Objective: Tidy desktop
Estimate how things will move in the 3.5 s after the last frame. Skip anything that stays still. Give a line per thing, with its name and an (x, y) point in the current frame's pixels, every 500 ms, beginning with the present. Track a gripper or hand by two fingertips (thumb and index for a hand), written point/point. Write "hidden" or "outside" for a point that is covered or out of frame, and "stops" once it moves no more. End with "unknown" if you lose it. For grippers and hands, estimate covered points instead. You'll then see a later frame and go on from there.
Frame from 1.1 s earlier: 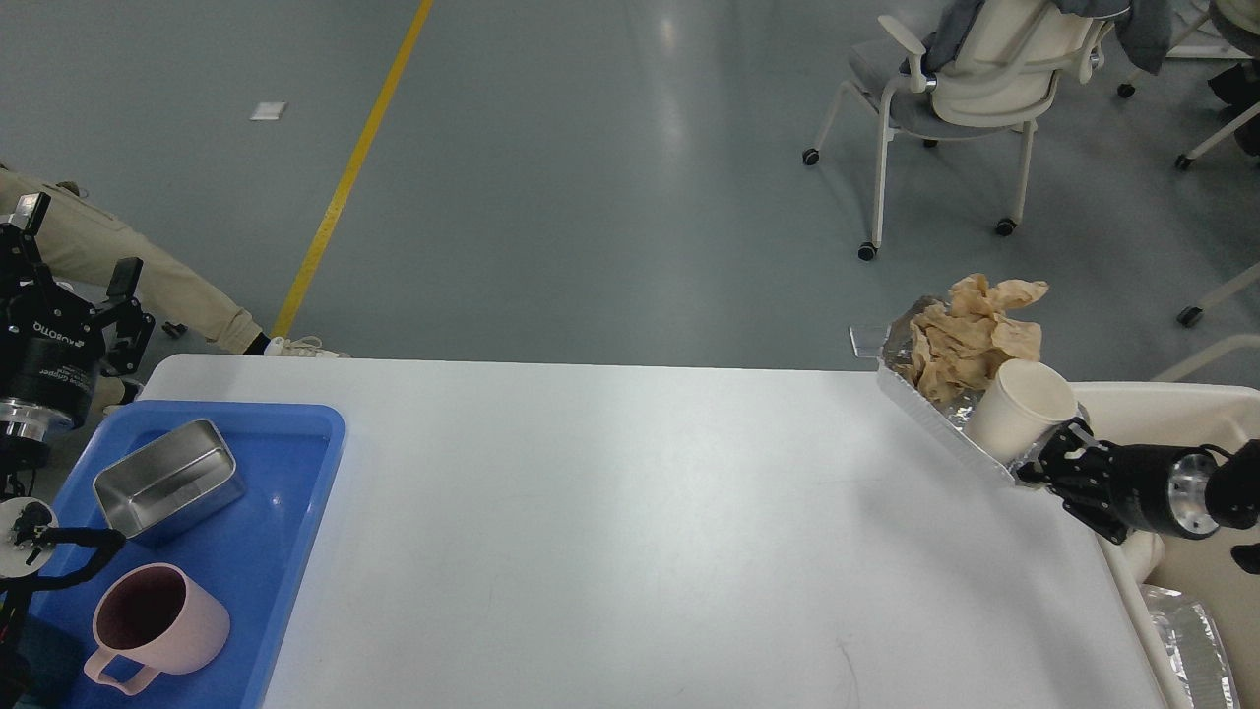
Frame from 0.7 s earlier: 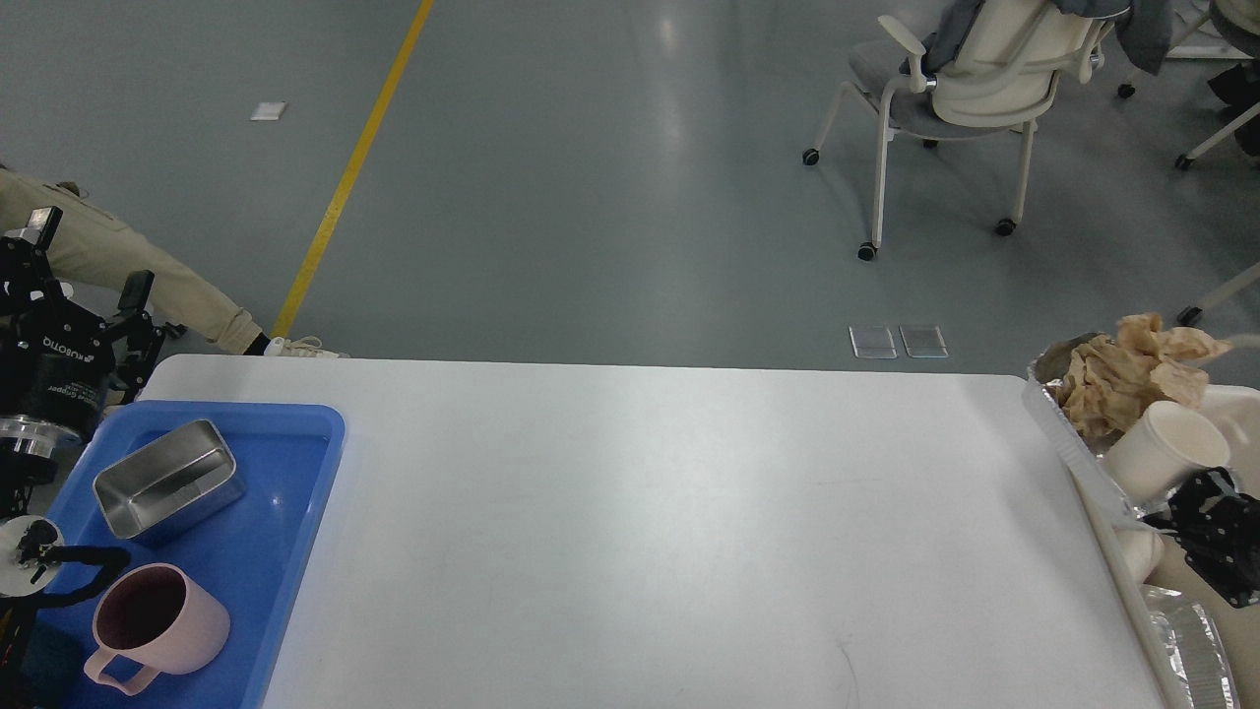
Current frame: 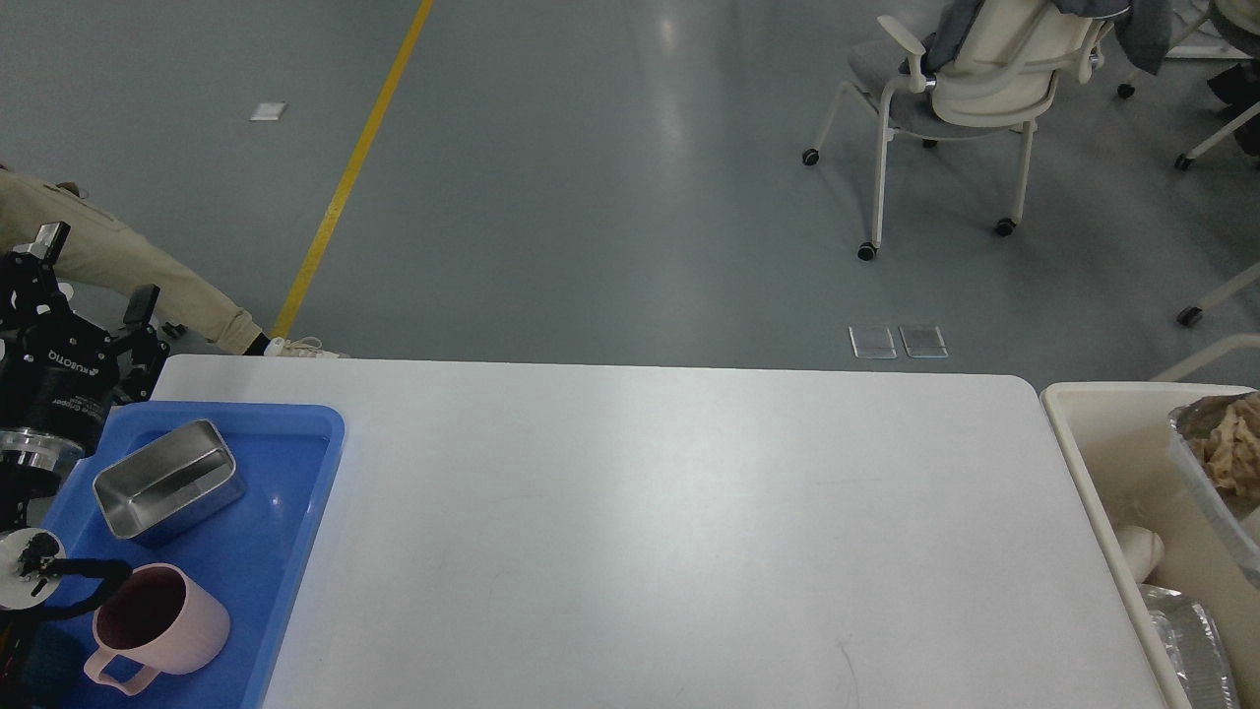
aluminum foil tray: (1244, 483) (1203, 640) stops
crumpled brown paper: (1242, 445) (1209, 654) (1209, 673) stops
human hand: outside outside outside outside outside (59, 228)/(94, 227) (90, 268)/(123, 274) (27, 155)/(47, 173)
robot's left gripper: (65, 222)/(146, 281) (72, 226)/(152, 284) (67, 226)/(147, 285) (68, 228)/(147, 287) (66, 238)/(152, 293) (94, 275)/(183, 326) (150, 334)/(239, 378) (175, 314)/(262, 357)
robot's right gripper: outside outside (1243, 514)/(1251, 597) (1055, 314)/(1051, 389) (905, 245)/(854, 309) (829, 261)/(761, 308) (796, 299)/(727, 342) (813, 329)/(745, 370)

